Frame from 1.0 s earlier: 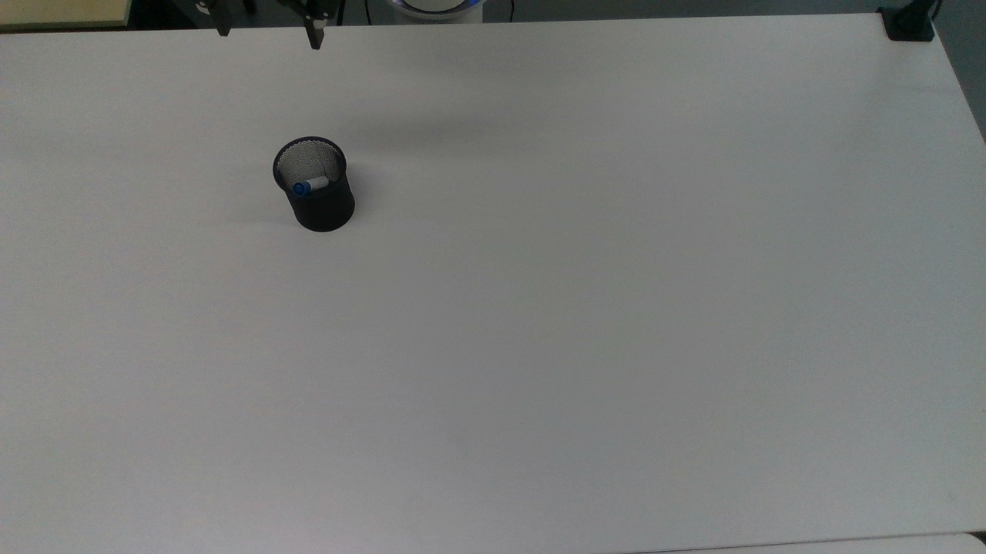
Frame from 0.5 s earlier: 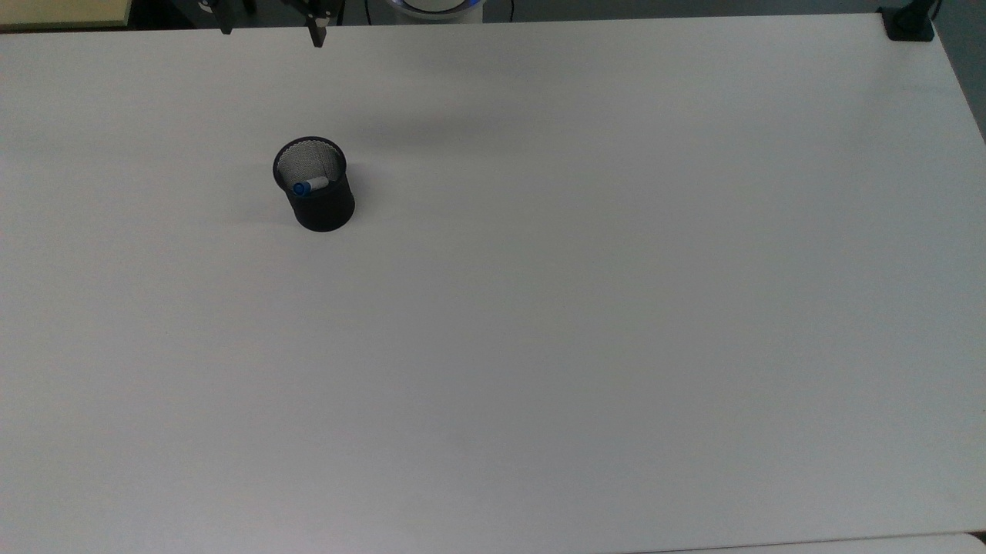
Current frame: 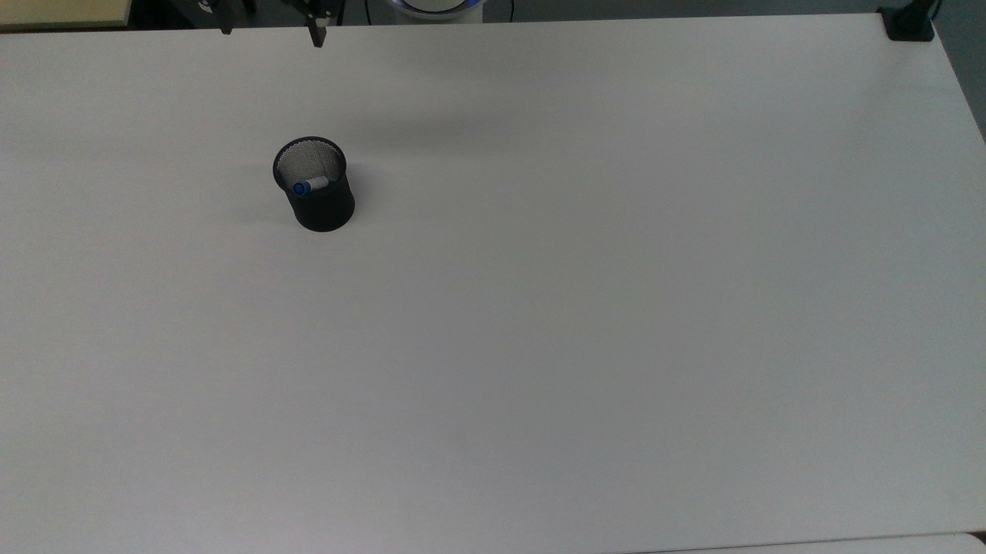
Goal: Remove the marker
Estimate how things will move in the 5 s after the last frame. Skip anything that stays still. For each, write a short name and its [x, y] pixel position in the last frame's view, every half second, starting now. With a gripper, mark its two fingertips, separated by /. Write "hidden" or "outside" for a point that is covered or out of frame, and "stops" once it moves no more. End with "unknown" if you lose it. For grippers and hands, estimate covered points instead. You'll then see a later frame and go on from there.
white marker with blue cap: [311, 186] [311, 186] [311, 186] [311, 186] [311, 186] [311, 186] [311, 186] [311, 186] [310, 185] [286, 175] [265, 158]
gripper: [233, 27]/[317, 41] [251, 38]/[333, 47] [256, 56]/[336, 63] [247, 92]/[319, 99] [240, 147]/[303, 152] [270, 174]/[317, 176] [277, 182]/[305, 183] [280, 185]/[302, 186] [285, 186]/[298, 186] [266, 177]/[280, 177] [233, 150]/[247, 151]

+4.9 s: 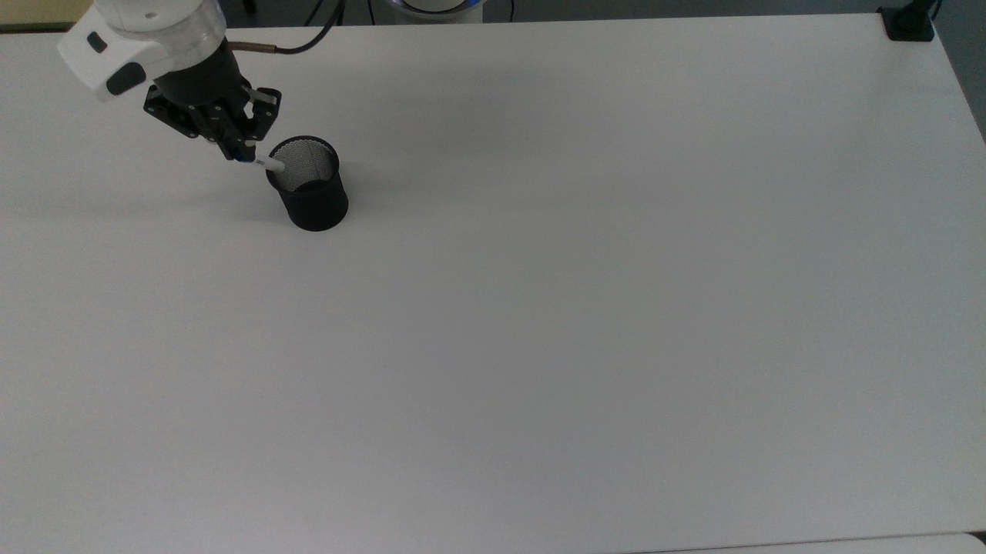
white marker with blue cap: [263, 160] [277, 148] [340, 113] hidden hidden hidden [442, 171] hidden [417, 175] [426, 174] [409, 177]
gripper: [234, 153]/[248, 154] [245, 135]/[259, 136] [307, 110]/[320, 109] [411, 114]/[424, 110] [449, 138]/[461, 134] [467, 168]/[478, 164] [461, 187]/[491, 180] [426, 177]/[489, 170] [336, 94]/[417, 97] [252, 32]/[336, 44] [264, 52]/[345, 66]

